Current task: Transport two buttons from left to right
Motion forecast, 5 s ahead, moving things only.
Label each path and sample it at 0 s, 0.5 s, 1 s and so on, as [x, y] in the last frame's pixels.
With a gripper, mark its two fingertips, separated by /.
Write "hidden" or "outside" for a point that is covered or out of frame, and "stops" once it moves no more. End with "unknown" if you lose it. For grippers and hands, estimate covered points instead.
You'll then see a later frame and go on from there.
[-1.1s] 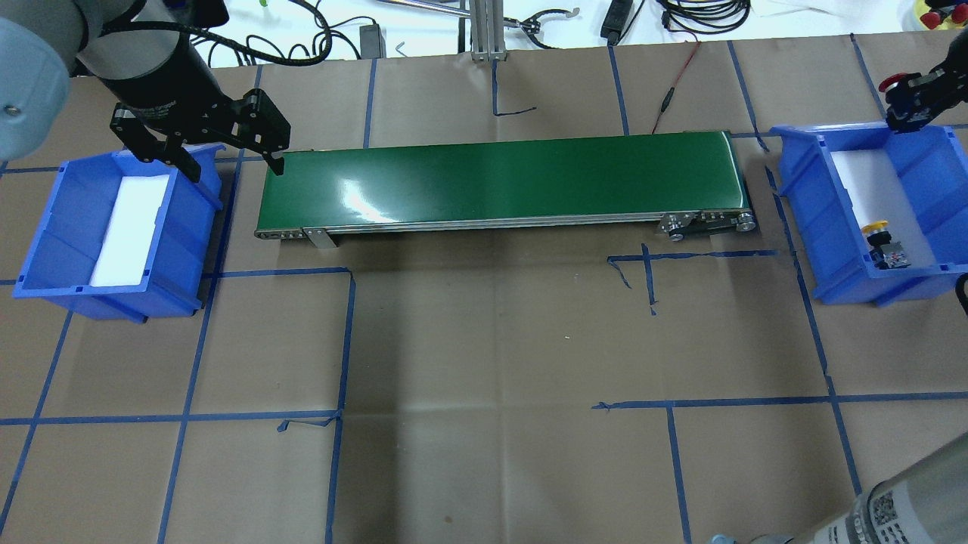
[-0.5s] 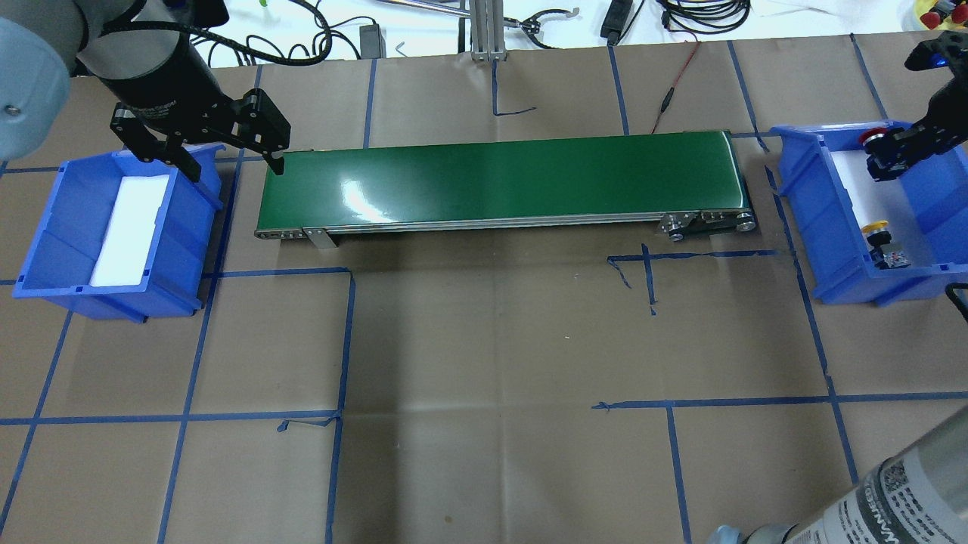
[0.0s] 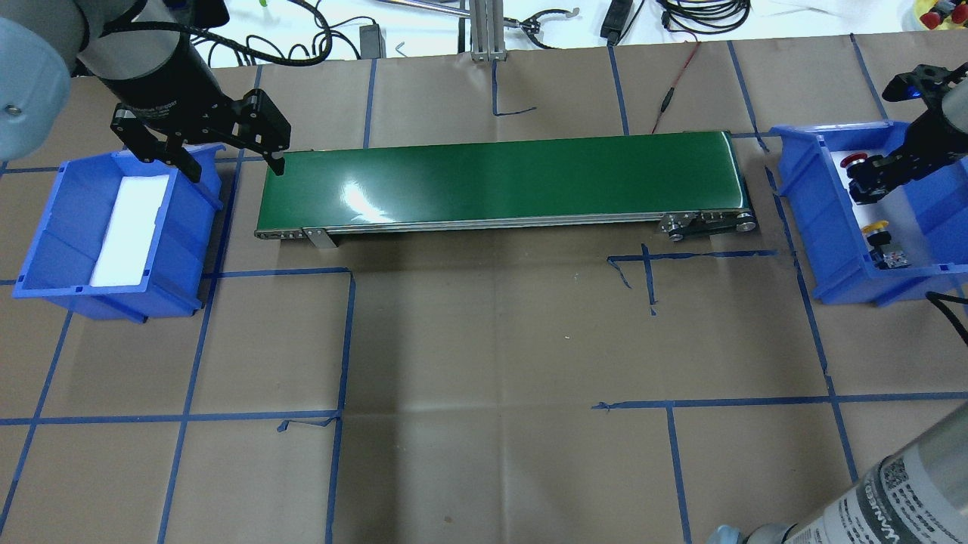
robot's right gripper: [856, 196]/[877, 192] [852, 203]/[873, 200] [845, 202]/[888, 194] [865, 172]/[916, 162] [889, 140]/[950, 129] [813, 122]/[889, 122] [696, 150]/[775, 149] [658, 160]/[739, 169] [652, 162]/[733, 174] [652, 159]/[734, 171] [653, 153]/[735, 166]

